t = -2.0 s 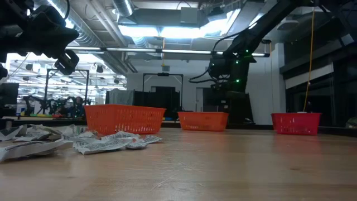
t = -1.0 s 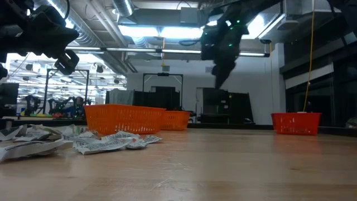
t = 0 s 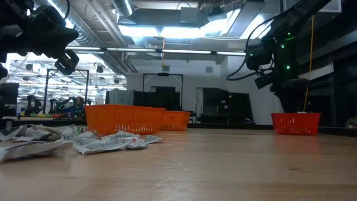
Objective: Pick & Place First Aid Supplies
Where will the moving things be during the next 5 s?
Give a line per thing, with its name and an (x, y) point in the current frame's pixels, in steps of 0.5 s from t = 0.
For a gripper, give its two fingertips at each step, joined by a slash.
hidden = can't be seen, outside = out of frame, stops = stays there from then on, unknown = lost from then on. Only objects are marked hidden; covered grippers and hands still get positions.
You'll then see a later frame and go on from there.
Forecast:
red plastic basket: (296, 123) (275, 123) (255, 123) (242, 122) (242, 122) (242, 122) (242, 122) (242, 122) (242, 122) hidden hidden
red plastic basket: hidden hidden hidden hidden hidden hidden hidden hidden (331, 120) (266, 120) (232, 123)
robot's right gripper: (286, 120)/(283, 119) (267, 129)/(264, 128) (213, 97)/(211, 98) (207, 43)/(202, 52) (304, 16)/(286, 35) outside outside outside (303, 140)/(293, 142) (207, 109)/(206, 114) (182, 16)/(177, 30)

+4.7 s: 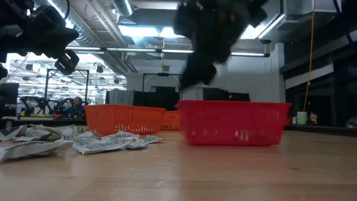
robot's left gripper: (77, 35)/(76, 34) (77, 35)/(76, 34) (77, 35)/(76, 34) (77, 35)/(76, 33) (77, 35)/(76, 33) (77, 35)/(76, 33) (77, 34)/(76, 33) (78, 35)/(77, 34) (91, 37)/(91, 36) (86, 33)/(85, 31) (60, 22)/(59, 20)
robot's right gripper: (177, 75)/(175, 85) outside outside outside/(284, 2) (308, 10)/(294, 24) (309, 31)/(295, 42) (302, 44)/(290, 53) stops

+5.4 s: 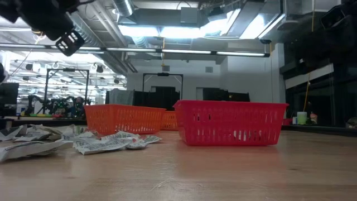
white first aid packet: (31, 133) (31, 133) (31, 133) (31, 133) (31, 133) (30, 133) (35, 124) (59, 71) (103, 48) (156, 52) (172, 61)
white first aid packet: (52, 132) (52, 132) (52, 132) (52, 132) (52, 132) (52, 132) (61, 128) (60, 130) stops
robot's left gripper: (71, 27)/(70, 26) (37, 66)/(35, 64) (37, 103)/(27, 99) (45, 120)/(39, 119) (34, 134)/(27, 133) (29, 132)/(28, 131) (25, 119)/(25, 119) (68, 60)/(68, 59) (145, 33)/(145, 32) (180, 41)/(180, 41) (179, 57)/(180, 57)

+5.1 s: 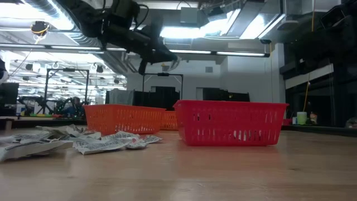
white first aid packet: (173, 63) (165, 73) (168, 111) stops
robot's left gripper: (177, 60)/(177, 60) (168, 66)/(169, 66) (169, 64)/(173, 59) (178, 45)/(180, 39) (171, 27)/(169, 16) (126, 50)/(117, 40) (96, 62)/(81, 58) (68, 99)/(48, 102) (59, 129)/(38, 137) (63, 133)/(49, 140) (48, 138)/(48, 138)

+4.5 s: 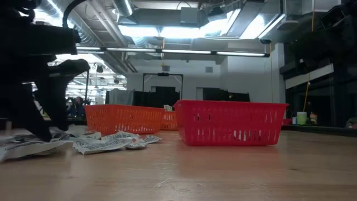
white first aid packet: (60, 133) (60, 132) (53, 114) (79, 60) (115, 44) (150, 39) (171, 50) (170, 77) (168, 95) (166, 112) (166, 112)
robot's left gripper: (63, 133)/(49, 140) (48, 138)/(48, 138) (52, 104)/(52, 104) (77, 35)/(77, 35) outside (168, 9)/(168, 9) (167, 41)/(168, 41) (171, 69)/(171, 69) (169, 72)/(170, 71) (170, 58)/(173, 53) (163, 19)/(164, 14)

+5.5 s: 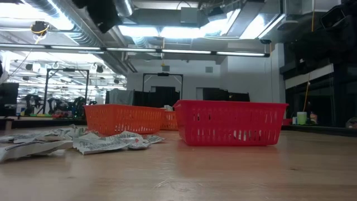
white first aid packet: (68, 133) (68, 133) (68, 133) (68, 133) (68, 133) (68, 134) (69, 135) (69, 129) (81, 102) (116, 61) (136, 43)
crinkled printed white packet: (103, 145) (103, 145) (103, 145) (103, 145) (103, 145) (103, 145) (103, 145) (107, 146) (112, 147) stops
robot's left gripper: (121, 24)/(116, 16) (79, 64)/(72, 57) (78, 98)/(73, 95) (78, 112)/(71, 110) (72, 130)/(62, 130) (81, 128)/(72, 128) (74, 133)/(68, 134) (63, 138)/(63, 138) (77, 95)/(77, 95) (119, 58)/(119, 58) (150, 35)/(150, 35)

